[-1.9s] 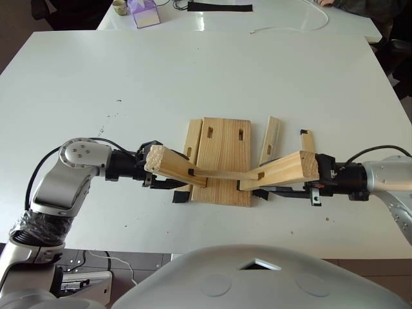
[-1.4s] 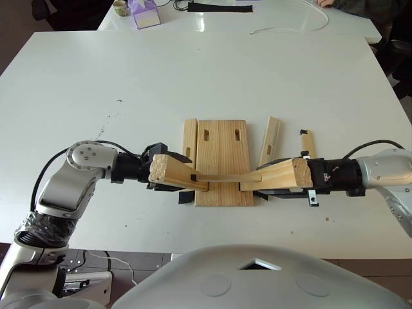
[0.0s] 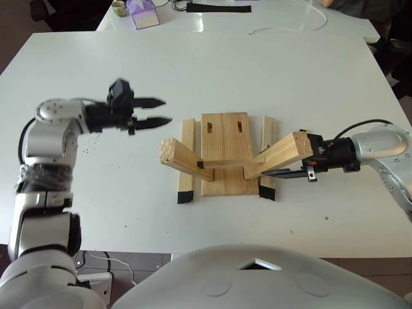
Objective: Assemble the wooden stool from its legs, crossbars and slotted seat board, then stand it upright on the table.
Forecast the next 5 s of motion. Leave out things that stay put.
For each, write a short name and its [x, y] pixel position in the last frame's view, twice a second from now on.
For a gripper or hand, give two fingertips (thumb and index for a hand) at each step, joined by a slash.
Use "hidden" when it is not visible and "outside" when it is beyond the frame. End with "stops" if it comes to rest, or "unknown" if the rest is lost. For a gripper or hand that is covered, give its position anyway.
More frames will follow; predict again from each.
slotted wooden seat board: [227, 153] [223, 153] [220, 152] [222, 153] [225, 155] [229, 157] [229, 158] [238, 149] [239, 145] [232, 141] [233, 140]
wooden stool leg: [187, 163] [183, 164] [180, 164] [181, 164] [184, 166] [193, 168] [205, 171] [207, 154] [203, 147] [200, 142] [201, 142]
wooden stool leg: [277, 158] [272, 155] [270, 154] [270, 157] [274, 162] [282, 164] [288, 161] [290, 156] [286, 151] [281, 142] [281, 142]
short wooden crossbar: [232, 163] [228, 162] [225, 162] [226, 163] [229, 166] [237, 168] [245, 169] [247, 159] [243, 154] [239, 147] [239, 147]
left gripper: [166, 102]/[173, 120] [254, 114]/[250, 126] [253, 165]/[249, 174] [232, 130]/[231, 141] [186, 112]/[187, 127] [184, 155]/[184, 176] [200, 158]/[198, 180] [200, 142]/[200, 160] [194, 136]/[196, 154] [192, 132]/[194, 149] [185, 130]/[190, 157]
right gripper: [260, 153]/[261, 173] [256, 153]/[257, 171] [252, 156]/[252, 173] [254, 161]/[255, 176] [259, 169]/[259, 181] [263, 171]/[262, 182] [268, 169]/[267, 180] [270, 165]/[270, 176] [267, 163]/[266, 173] [264, 156]/[263, 164] [269, 156]/[269, 168]

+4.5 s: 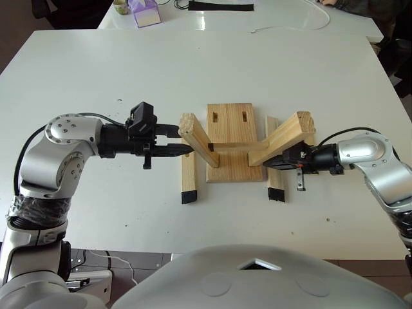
slotted wooden seat board: [232, 141] [233, 140] [233, 140] [233, 140] [233, 140] [231, 145] [228, 151] [227, 153] [223, 155] [216, 160] [214, 162]
wooden stool leg: [200, 142] [201, 142] [201, 142] [201, 142] [201, 142] [210, 154] [220, 166] [223, 171] [226, 174] [252, 164] [270, 154]
wooden stool leg: [281, 142] [281, 142] [281, 142] [281, 142] [281, 142] [282, 137] [284, 132] [285, 130] [283, 130] [262, 112] [250, 99]
short wooden crossbar: [239, 147] [239, 147] [239, 147] [239, 147] [239, 147] [244, 149] [248, 152] [250, 153] [251, 155] [252, 141] [253, 131]
wooden leg with black tape: [189, 160] [189, 160] [183, 156] [176, 152] [169, 148] [167, 148] [164, 149] [164, 149] [164, 149] [158, 150] [154, 151]
wooden leg with black tape: [274, 158] [274, 158] [283, 156] [291, 154] [300, 153] stops
left gripper: [192, 132]/[194, 149] [185, 130]/[190, 157] [180, 133]/[186, 157] [176, 136]/[181, 157] [171, 140]/[177, 158] [194, 137]/[200, 157] [217, 134]/[223, 157] [219, 127]/[226, 148] [217, 139]/[220, 161] [231, 148]/[232, 171] [219, 124]/[223, 147]
right gripper: [264, 156]/[263, 164] [269, 156]/[269, 168] [277, 154]/[276, 164] [285, 151]/[283, 161] [294, 149]/[290, 157] [285, 150]/[283, 158] [277, 150]/[276, 159] [280, 153]/[278, 164] [269, 169]/[267, 183] [260, 157]/[258, 171] [277, 141]/[275, 155]

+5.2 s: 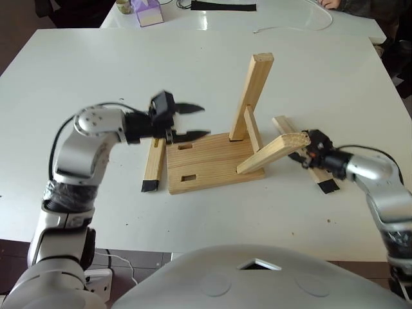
slotted wooden seat board: [214, 162] [212, 163] [222, 161] [230, 158] stops
wooden stool leg: [271, 154] [268, 153] [257, 97] [262, 92] [261, 96] stops
wooden stool leg: [250, 98] [248, 98] [193, 95] [198, 93] stops
short wooden crossbar: [254, 131] [251, 130] [225, 104] [229, 100] [229, 104] stops
wooden leg with black tape: [305, 154] [303, 153] [303, 153] [303, 153] [303, 153] [302, 153] [298, 154] [294, 155] stops
short wooden crossbar: [315, 149] [315, 149] [315, 149] [315, 149] [315, 149] [316, 149] [316, 149] [317, 150] [310, 103] [277, 91] [243, 115]
left gripper: [205, 109]/[210, 132] [189, 110]/[191, 129] [198, 138]/[196, 158] [200, 134]/[203, 154] [193, 121]/[201, 142] [185, 112]/[199, 129] [184, 110]/[198, 127] [182, 108]/[197, 125] [201, 87]/[215, 120] [234, 89]/[245, 126] [253, 91]/[260, 125]
right gripper: [288, 141]/[286, 154] [252, 183]/[248, 197] [256, 149]/[248, 160] [263, 144]/[256, 154] [279, 145]/[270, 155] [324, 139]/[312, 146] [323, 145]/[312, 150] [323, 150]/[313, 154] [318, 107]/[309, 120] [287, 96]/[283, 113] [258, 117]/[253, 135]

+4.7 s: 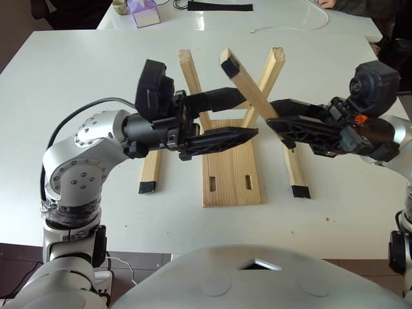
wooden leg with black tape: [154, 151] [154, 151] [154, 151] [154, 151] [154, 151] [154, 151] [154, 151] [155, 154] [159, 166] [163, 167] [167, 165]
short wooden crossbar: [258, 99] [233, 126] [238, 108] [235, 107] [180, 108] [136, 112] [136, 129] [142, 141] [149, 149] [156, 148] [158, 145]
left gripper: [250, 97]/[259, 131] [255, 88]/[261, 120] [257, 98]/[259, 130] [255, 99]/[256, 118] [194, 100]/[197, 116] [145, 105]/[149, 118] [146, 123]/[148, 135] [151, 134]/[153, 147] [159, 144]/[159, 156] [165, 142]/[168, 153] [167, 138]/[171, 149]
right gripper: [268, 103]/[266, 121] [252, 127]/[245, 145] [253, 109]/[254, 131] [250, 111]/[247, 131] [276, 110]/[270, 128] [296, 110]/[287, 126] [289, 110]/[280, 126] [289, 107]/[281, 123] [289, 106]/[280, 122] [284, 109]/[275, 126] [283, 109]/[274, 125]

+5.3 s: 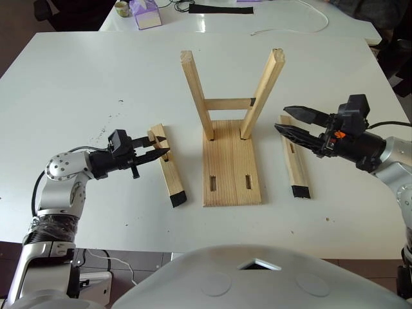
wooden leg with black tape: [168, 165] [168, 168] [168, 169] [168, 169] [168, 169] [169, 170] [165, 164] [162, 159] [162, 159] [163, 159] [166, 153]
short wooden crossbar: [158, 145] [156, 150] [155, 152] [155, 152] [155, 152] [159, 152] [159, 146] [154, 140] [154, 141] [156, 141] [153, 134]
left gripper: [166, 138]/[170, 149] [164, 139]/[171, 153] [152, 109]/[162, 126] [153, 71]/[164, 89] [166, 86]/[176, 100] [180, 145]/[188, 159] [169, 185]/[174, 201] [151, 157]/[158, 177] [152, 159]/[163, 175] [151, 157]/[164, 172] [154, 154]/[165, 166]
right gripper: [283, 109]/[274, 125] [283, 111]/[274, 128] [282, 115]/[273, 132] [281, 117]/[272, 133] [278, 117]/[269, 133] [279, 119]/[270, 135] [281, 124]/[270, 138] [285, 133]/[274, 147] [288, 132]/[276, 145] [286, 132]/[274, 146] [285, 130]/[273, 145]
human hand: outside outside outside outside [330, 3]/[327, 1] [330, 4]/[325, 1] [329, 5]/[324, 1] [323, 5]/[317, 1] stops

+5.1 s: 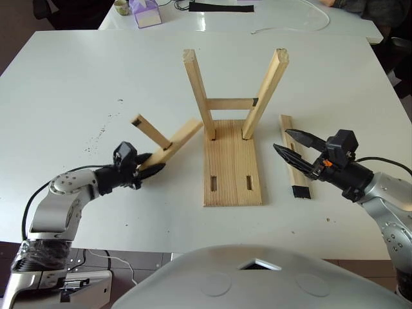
wooden leg with black tape: [167, 152] [149, 39] [233, 47] [293, 72] [299, 88] [299, 88] [293, 118] [287, 148] [287, 166] [294, 165] [291, 164]
short wooden crossbar: [152, 132] [100, 22] [157, 14] [193, 37] [202, 61] [207, 75] [217, 110] [227, 144] [235, 166] [241, 167] [238, 167]
left gripper: [154, 154]/[165, 164] [139, 55]/[156, 68] [203, 68]/[219, 94] [238, 96]/[252, 131] [239, 109]/[252, 142] [239, 112]/[248, 144] [218, 125]/[227, 153] [197, 139]/[206, 162] [187, 146]/[195, 167] [189, 146]/[196, 167] [190, 145]/[198, 167]
right gripper: [285, 130]/[273, 144] [298, 84]/[285, 107] [291, 54]/[291, 93] [270, 53]/[276, 101] [261, 81]/[266, 117] [259, 88]/[262, 119] [260, 114]/[262, 143] [262, 141]/[263, 166] [265, 158]/[266, 181] [270, 157]/[272, 180] [268, 157]/[270, 180]
human hand: [324, 5]/[319, 1] [323, 4]/[318, 1] outside [328, 6]/[324, 2] [330, 12]/[323, 6] [316, 6]/[312, 1] [313, 7]/[313, 1] [311, 7]/[314, 1] [309, 7]/[314, 2] [311, 6]/[315, 1] [317, 7]/[316, 2]

